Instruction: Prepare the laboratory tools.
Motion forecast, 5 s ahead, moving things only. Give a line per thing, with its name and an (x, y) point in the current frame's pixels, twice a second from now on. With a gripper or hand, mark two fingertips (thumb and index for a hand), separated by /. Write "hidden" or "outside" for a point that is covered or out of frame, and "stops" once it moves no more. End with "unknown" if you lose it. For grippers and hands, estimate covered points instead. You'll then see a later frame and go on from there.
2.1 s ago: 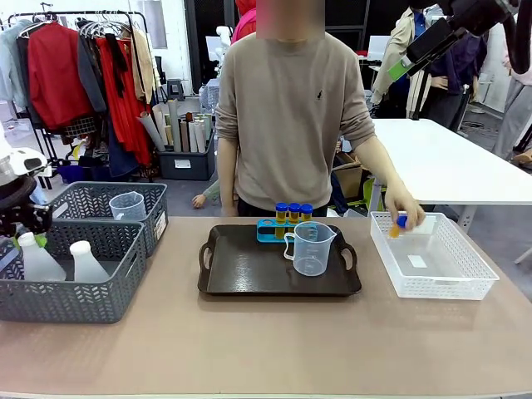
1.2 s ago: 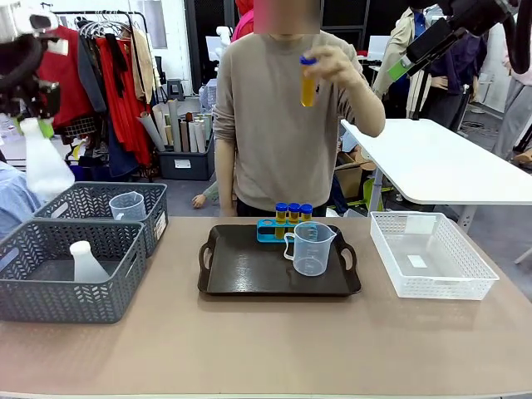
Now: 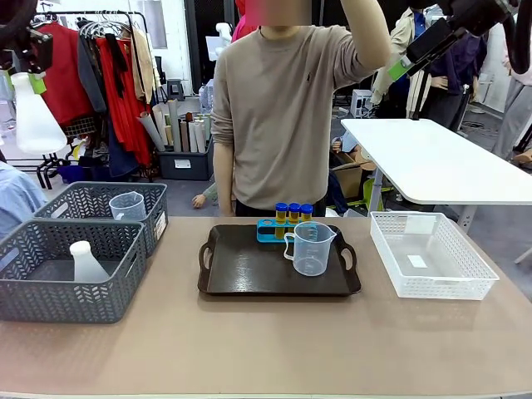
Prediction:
white conical flask: (37, 116) (47, 81) (101, 79) (132, 94) (164, 108) (165, 108) (165, 109) (166, 112) (168, 114) (195, 149) (215, 176)
blue-capped test tube with yellow liquid: hidden hidden hidden hidden (261, 159) (265, 189) (267, 197) (268, 208) (269, 220) stops
hand on the left: (232, 228)/(227, 238) (232, 228)/(227, 238) (232, 228)/(227, 238) (232, 227)/(227, 237) (232, 226)/(227, 236) (231, 226)/(226, 236) (230, 227)/(225, 237) (225, 229)/(220, 239) (219, 230)/(214, 240) stops
hand on the right: outside outside outside outside (263, 149)/(258, 139) (269, 180)/(263, 173) (273, 189)/(267, 185) (288, 184)/(296, 186) (306, 176)/(332, 185) (313, 200)/(332, 207) (318, 214)/(332, 220)
robot's left gripper: (38, 91)/(18, 88) (45, 56)/(25, 53) (103, 54)/(87, 50) (149, 70)/(136, 68) (172, 89)/(160, 87) (164, 84)/(151, 82) (164, 85)/(152, 84) (164, 85)/(152, 84) (167, 90)/(155, 88) (204, 134)/(194, 131) (224, 163)/(215, 158)

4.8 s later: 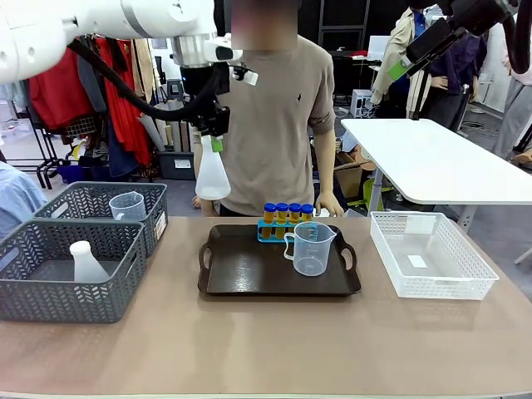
white conical flask: (212, 170) (220, 185) (220, 193) (237, 223) (245, 238) (249, 244) (250, 245) stops
robot's left gripper: (219, 152)/(209, 148) (225, 167)/(217, 163) (226, 176)/(220, 171) (245, 210)/(240, 204) (250, 223)/(246, 216) (254, 229)/(250, 222) (256, 231)/(250, 221) (258, 226)/(249, 212) (257, 213)/(248, 198) stops

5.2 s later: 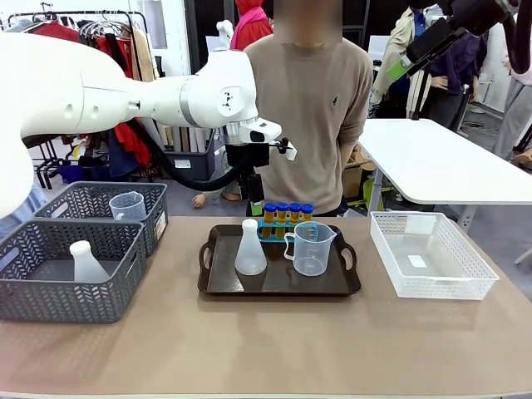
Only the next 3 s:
robot's left gripper: (257, 214)/(248, 199) (249, 166)/(241, 150) (223, 124)/(217, 107) (197, 84)/(191, 68) (170, 60)/(162, 44) stops

